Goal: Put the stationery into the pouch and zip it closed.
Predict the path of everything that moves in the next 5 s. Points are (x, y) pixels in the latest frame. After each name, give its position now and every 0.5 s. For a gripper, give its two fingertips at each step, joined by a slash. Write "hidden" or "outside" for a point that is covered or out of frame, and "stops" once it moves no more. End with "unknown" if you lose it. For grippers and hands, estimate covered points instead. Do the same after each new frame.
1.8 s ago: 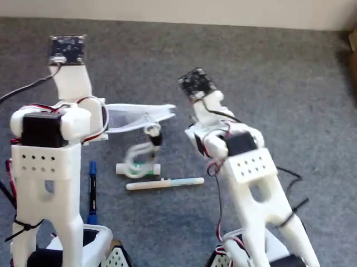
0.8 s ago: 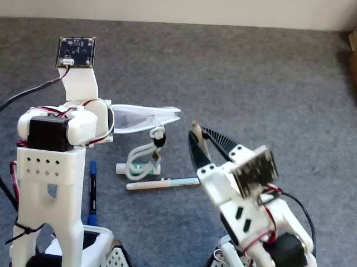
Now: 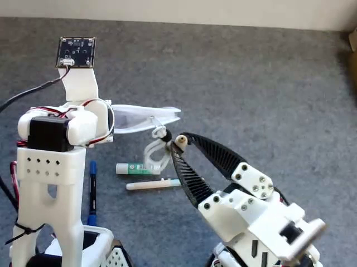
translucent white zip pouch: (143, 119) (143, 119) (143, 119) (143, 119) (143, 119) (143, 120) (137, 117) (131, 113) (125, 110) (122, 108) (119, 106)
beige pen: (180, 145) (169, 133) (139, 117) (139, 111) (136, 114) (131, 122) hidden hidden hidden hidden hidden
left gripper: (112, 122)/(112, 117) (112, 122)/(112, 117) (112, 122)/(112, 117) (112, 122)/(112, 117) (112, 122)/(112, 117) (112, 122)/(112, 117) (106, 121)/(106, 116) (100, 119)/(99, 114) (94, 117)/(93, 112) (89, 116)/(88, 111) (84, 115)/(83, 110)
right gripper: (171, 142)/(182, 133) (166, 131)/(176, 122) (130, 115)/(139, 106) (130, 103)/(140, 96) (128, 108)/(140, 97) (124, 122)/(141, 103) (129, 136)/(144, 116) (135, 149)/(148, 129) (140, 163)/(151, 142) (143, 179)/(152, 157) (146, 194)/(154, 172)

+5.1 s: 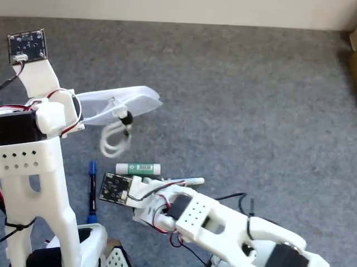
white and light blue pen: (165, 184) hidden hidden hidden hidden hidden (179, 199) (187, 204) (188, 203) hidden hidden
right gripper: (146, 197)/(154, 175) (143, 195)/(150, 174) (141, 194)/(146, 174) (142, 194)/(145, 176) (143, 193)/(145, 179) (144, 191)/(146, 184) (152, 198)/(153, 191) (158, 202)/(160, 195) (156, 199)/(159, 192) (149, 195)/(153, 188) (140, 188)/(146, 180)

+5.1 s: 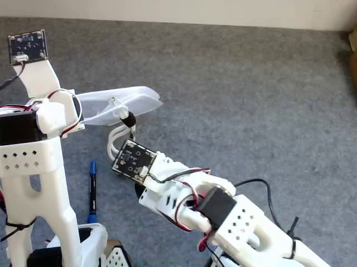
translucent white zip pouch: (119, 106) (120, 107) (123, 109) (130, 115) (130, 116) (131, 117) (131, 118) (131, 117) (131, 117) (126, 116) (124, 115)
beige pen: hidden hidden hidden (122, 120) hidden hidden (120, 123) hidden hidden (113, 122) hidden
white and light blue pen: hidden hidden (146, 171) (141, 161) (138, 140) (134, 119) (128, 116) (123, 116) (128, 120) (120, 120) (117, 119)
left gripper: (83, 115)/(82, 110) (86, 115)/(85, 110) (91, 117)/(90, 112) (99, 120)/(98, 115) (99, 121)/(99, 116) (100, 121)/(99, 116) (100, 121)/(99, 116) (100, 121)/(100, 116) (100, 121)/(100, 116) (93, 121)/(93, 116) (90, 120)/(90, 115)
right gripper: (138, 187)/(144, 179) (135, 177)/(144, 169) (132, 168)/(143, 159) (132, 158)/(144, 149) (133, 137)/(143, 129) (134, 116)/(142, 108) (118, 112)/(128, 105) (108, 113)/(117, 103) (109, 110)/(123, 92) (125, 126)/(138, 106) (129, 140)/(141, 121)

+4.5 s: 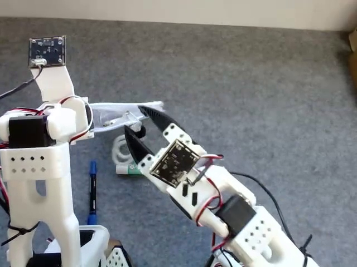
green and white glue stick: (138, 169) (138, 169) (138, 169) (138, 169) (138, 169) (138, 169) (137, 168) (140, 169) (150, 181) (161, 189) hidden
left gripper: (93, 121)/(93, 116) (90, 120)/(90, 115) (88, 120)/(87, 115) stops
right gripper: (125, 126)/(138, 106) (129, 140)/(141, 121) (133, 154)/(144, 136) (135, 165)/(146, 146) (134, 174)/(146, 153) (135, 179)/(146, 158) (132, 178)/(143, 157) (133, 179)/(141, 159) (143, 189)/(146, 171) (153, 197)/(154, 182) (153, 199)/(154, 185)

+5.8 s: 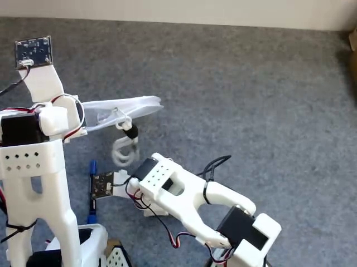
translucent white zip pouch: (121, 112) (121, 112) (122, 113) (123, 115) (120, 118) (120, 118) (120, 118) (124, 120) (128, 122) (129, 124) (125, 122)
white and light blue pen: (113, 118) (113, 118) (115, 118) (116, 120) (115, 124) hidden (115, 125) hidden hidden hidden hidden
green and white glue stick: hidden hidden hidden (147, 163) (148, 144) (122, 125) (115, 109) (122, 114) (123, 123) (123, 126) (113, 126)
left gripper: (86, 120)/(85, 115) (86, 120)/(85, 115) (89, 120)/(88, 115) (92, 121)/(91, 116) (93, 126)/(92, 121) (93, 127)/(92, 122) (94, 127)/(93, 122) (96, 127)/(95, 122) (99, 128)/(98, 123) (100, 129)/(100, 124) (97, 129)/(96, 124)
right gripper: (153, 202)/(153, 190) (152, 209)/(152, 197) (142, 189)/(148, 174) (133, 163)/(147, 146) (132, 142)/(150, 129) (108, 123)/(125, 109) (102, 106)/(120, 94) (108, 111)/(123, 99) (112, 120)/(129, 102) (115, 125)/(136, 100) (120, 142)/(140, 113)

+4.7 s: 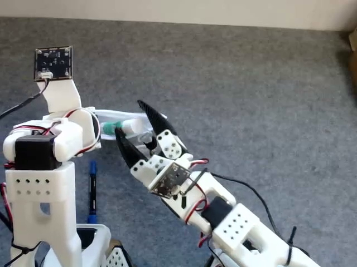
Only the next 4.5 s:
translucent white zip pouch: (129, 125) (123, 121) (122, 121) (121, 121) (122, 118) (133, 128) (134, 130) (117, 125) (96, 119) (80, 115)
white and light blue pen: hidden hidden hidden hidden hidden hidden (124, 130) (112, 127) (97, 123) (84, 121)
green and white glue stick: (123, 127) (107, 125) (106, 125) (105, 125) (103, 120) (113, 127) hidden hidden hidden (84, 113)
left gripper: (100, 130)/(100, 125) (95, 128)/(94, 123) (94, 128)/(93, 123) (94, 127)/(93, 122) (95, 127)/(93, 122) (102, 130)/(102, 125) (103, 129)/(102, 124) (89, 128)/(87, 123) (72, 128)/(70, 122) (58, 127)/(56, 122)
right gripper: (117, 128)/(138, 101) (122, 151)/(142, 122) (113, 142)/(126, 124) (104, 132)/(110, 126) (106, 121)/(109, 117) (124, 133)/(129, 129) (141, 142)/(147, 137) (136, 151)/(141, 146) (126, 159)/(130, 154) (117, 166)/(122, 161)

